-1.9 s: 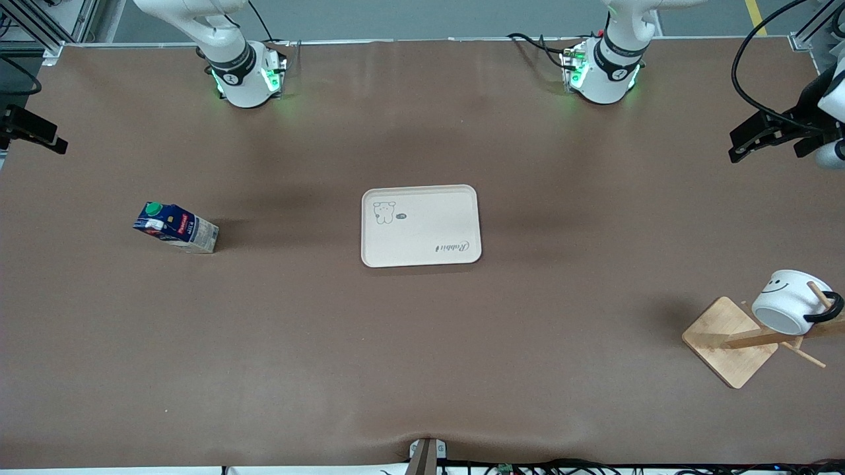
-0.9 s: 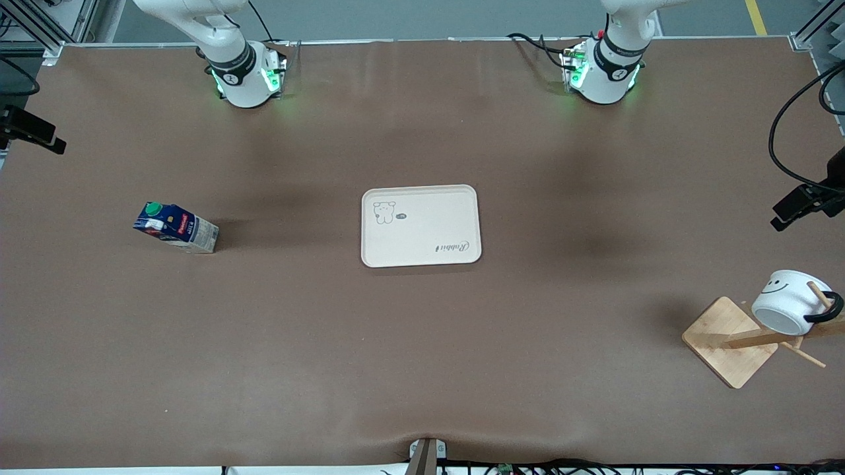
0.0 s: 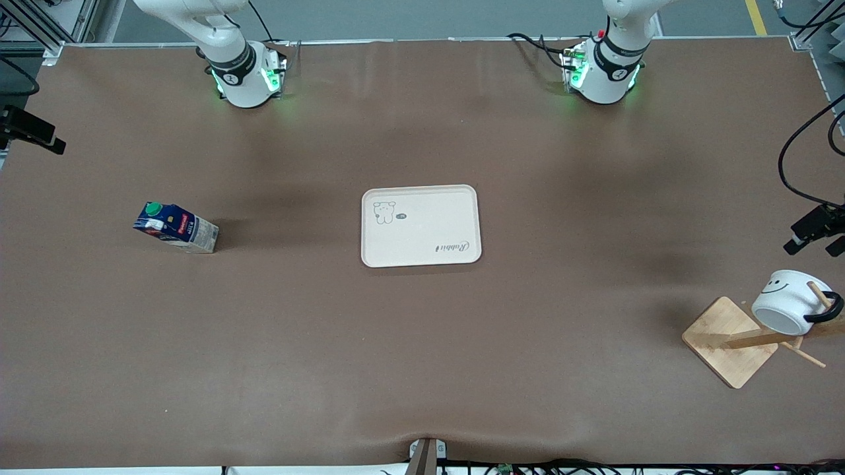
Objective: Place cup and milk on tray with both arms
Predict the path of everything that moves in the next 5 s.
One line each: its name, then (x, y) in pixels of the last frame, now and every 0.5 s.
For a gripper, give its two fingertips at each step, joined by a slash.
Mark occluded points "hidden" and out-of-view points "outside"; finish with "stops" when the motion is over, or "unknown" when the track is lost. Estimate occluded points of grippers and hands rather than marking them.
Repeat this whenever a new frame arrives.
white smiley mug: (794, 302) (794, 302) (796, 307) (764, 298) (731, 289) (690, 279) (594, 266) (523, 247) hidden hidden hidden
robot's left gripper: (792, 254)/(832, 255) (786, 275)/(826, 277) (775, 292)/(794, 293) (772, 299)/(775, 299) (742, 285)/(745, 285) (668, 272)/(670, 272) (574, 257)/(577, 257) (496, 238)/(499, 237) (454, 233)/(456, 233) (447, 222)/(449, 221) (436, 223)/(438, 222)
robot's right gripper: (8, 144)/(61, 149) (10, 147)/(64, 152) (14, 153)/(67, 157) (16, 156)/(69, 160) (16, 156)/(69, 161) (20, 160)/(72, 164) (26, 172)/(78, 177) (45, 202)/(93, 208) (81, 214)/(123, 220) (114, 216)/(150, 222) (133, 214)/(168, 220)

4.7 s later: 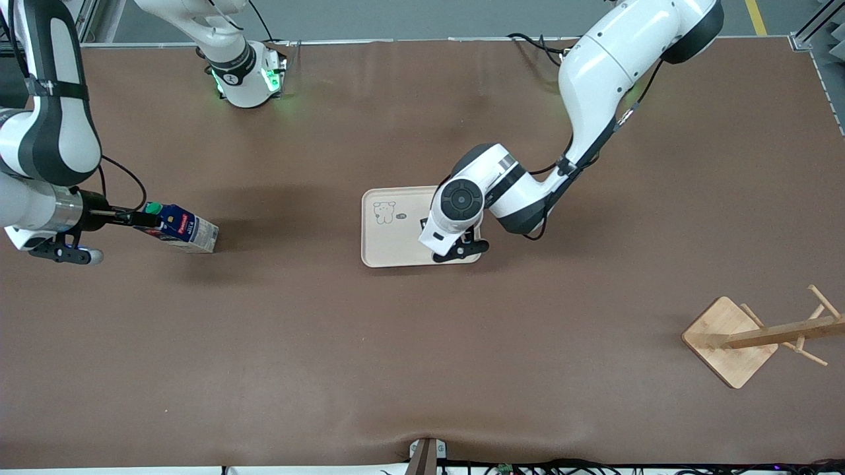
blue milk carton: (177, 227) (177, 227) (177, 227) (181, 226) (212, 229) (292, 222) (371, 215) (378, 216) (384, 216) stops
robot's left gripper: (443, 222)/(446, 222) (434, 223)/(437, 222) (428, 244)/(455, 235) (503, 276)/(544, 265) (611, 270)/(658, 261) (653, 257)/(703, 247) (654, 246)/(705, 235) (662, 231)/(715, 220) (668, 222)/(722, 211) (668, 219)/(723, 207) (689, 204)/(748, 193)
robot's right gripper: (121, 215)/(157, 221) (140, 213)/(173, 219) (148, 216)/(172, 219) (142, 213)/(164, 215) (179, 218)/(204, 217) (284, 210)/(309, 206) (356, 203)/(380, 202) (366, 212)/(389, 210) (367, 209)/(398, 207) (362, 212)/(400, 210) (347, 210)/(389, 208)

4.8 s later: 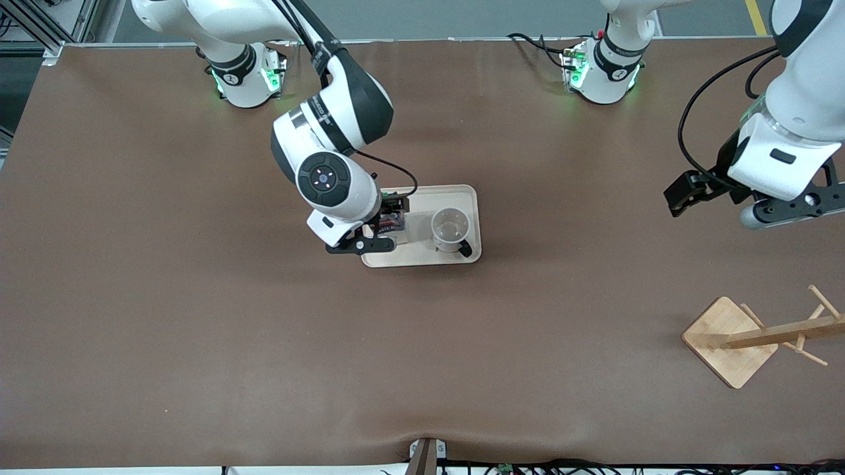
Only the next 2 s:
robot's left gripper: (675, 212)/(731, 200) (703, 189)/(762, 179) (721, 151)/(777, 142) (706, 152)/(762, 145) (699, 151)/(756, 145)
robot's right gripper: (356, 211)/(396, 209) (298, 221)/(342, 223) (172, 214)/(220, 218) (89, 189)/(142, 196) (23, 175)/(79, 176)

